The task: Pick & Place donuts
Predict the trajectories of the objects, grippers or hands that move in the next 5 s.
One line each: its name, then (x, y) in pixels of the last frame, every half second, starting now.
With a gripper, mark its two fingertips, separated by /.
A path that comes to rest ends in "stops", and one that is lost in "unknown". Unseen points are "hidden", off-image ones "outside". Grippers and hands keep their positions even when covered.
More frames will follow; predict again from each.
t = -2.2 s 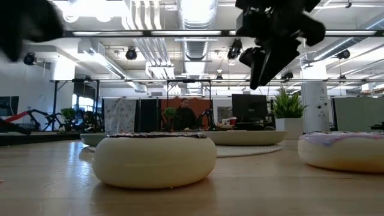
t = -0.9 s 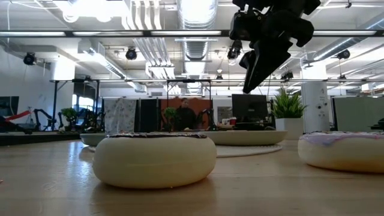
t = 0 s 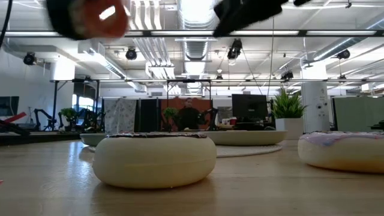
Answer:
round red toy food slice: (101, 13) (178, 22) (186, 23) (195, 24) (226, 64) (262, 117) (263, 130) (260, 132) stops
chocolate-iced donut: (155, 161) (155, 161) (155, 161) (155, 161) (155, 161) (155, 161) (155, 161) (155, 161) (155, 161) (155, 160) (151, 136)
robot's left gripper: outside (177, 13)/(177, 13) (198, 7)/(198, 7) (195, 14)/(195, 14) (192, 38)/(195, 31) (167, 53)/(174, 44) (162, 57)/(170, 47) (158, 62)/(166, 53) (147, 64)/(148, 53) (159, 119)/(157, 107) (158, 150)/(159, 148)
robot's right gripper: (227, 30)/(218, 34) outside/(200, 4) (213, 11)/(201, 18) (209, 19)/(203, 23) (215, 50)/(215, 50) (268, 115)/(268, 116) (266, 131)/(266, 132) (268, 127)/(269, 126) (266, 91)/(259, 91) (281, 66)/(269, 69) (292, 65)/(279, 68)

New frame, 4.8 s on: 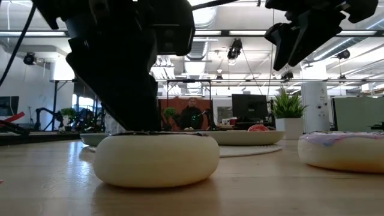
chocolate-iced donut: (157, 160) (143, 101) (125, 90) (115, 123) (113, 136) stops
purple-iced donut: (354, 152) (354, 152) (354, 152) (354, 152) (354, 152) (354, 152) (353, 153) (346, 154) (337, 154) (319, 152) (220, 105)
robot's left gripper: (156, 153)/(156, 148) (152, 128)/(152, 128) (124, 86)/(124, 86) (111, 127)/(111, 127) (113, 114)/(117, 115) (139, 71)/(143, 67) (134, 58)/(138, 51) (131, 56)/(136, 48) (132, 55)/(138, 47) (132, 54)/(137, 46) (104, 29)/(111, 21)
robot's right gripper: (291, 66)/(278, 69) (289, 60)/(276, 63) (271, 46)/(267, 49) (266, 63)/(266, 67) (282, 65)/(277, 71) (325, 73)/(308, 81) (348, 114)/(320, 121) (345, 136)/(316, 140) (332, 119)/(307, 128) (317, 144)/(292, 148) (222, 112)/(222, 112)

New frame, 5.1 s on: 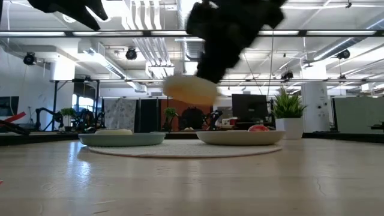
purple-iced donut: (191, 90) (142, 112) (143, 121) (145, 130) stops
robot's left gripper: (99, 26)/(106, 18) (96, 8)/outside (94, 7)/outside (95, 8)/outside (96, 9)/(103, 1) (99, 13)/(107, 5) (101, 14)/(109, 7) (102, 16)/(111, 9) stops
robot's right gripper: (193, 92)/(193, 92) (144, 107)/(144, 108) (146, 122)/(148, 123) (151, 114)/(155, 115) (209, 118)/(215, 116) (222, 125)/(230, 124) (229, 137)/(236, 136) (223, 121)/(230, 121) (229, 137)/(236, 136) (230, 139)/(233, 138) (208, 105)/(208, 105)

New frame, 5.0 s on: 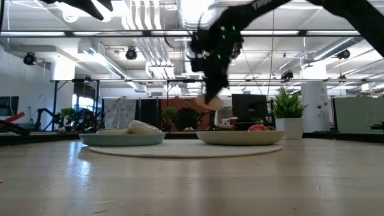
pink-iced donut: (209, 102) (149, 88) (127, 104) (125, 120) (125, 121) (122, 122) (117, 125) (113, 128) stops
robot's left gripper: (104, 16)/(112, 10) (101, 13)/(109, 6) (70, 38)/(80, 34) (69, 45)/(80, 41) (70, 44)/(80, 41) (79, 54)/(89, 49) (103, 81)/(111, 76) (94, 87)/(99, 81) (88, 118)/(94, 115) (109, 92)/(114, 88) (135, 29)/(140, 21)
robot's right gripper: (208, 105)/(208, 105) (140, 86)/(140, 86) (120, 105)/(120, 105) (120, 121)/(120, 121) (120, 122)/(122, 121) (122, 121)/(125, 120) (126, 116)/(128, 116) (154, 82)/(155, 84) (183, 73)/(187, 75) (206, 52)/(209, 57) (264, 29)/(267, 42)

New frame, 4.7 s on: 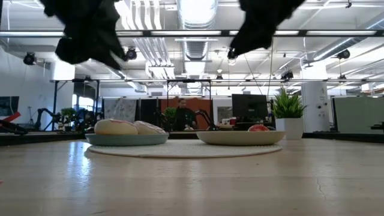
robot's left gripper: (121, 66)/(125, 60) (149, 5)/outside outside (157, 2)/outside (126, 35)/(124, 26) (113, 61)/(110, 53) (113, 63)/(111, 55) (104, 56)/(100, 49) (96, 59)/(92, 55) stops
robot's right gripper: (229, 47)/(232, 54) (282, 1)/(280, 20) outside outside outside/(308, 14) (315, 31)/(302, 50) (317, 51)/(304, 68) stops

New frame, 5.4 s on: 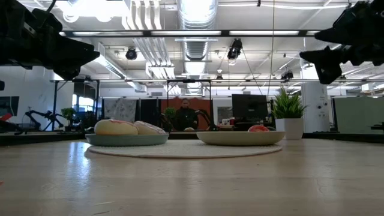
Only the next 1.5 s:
robot's right gripper: (314, 41)/(302, 57) (330, 25)/(311, 36) (330, 35)/(311, 48) (330, 34)/(311, 49)

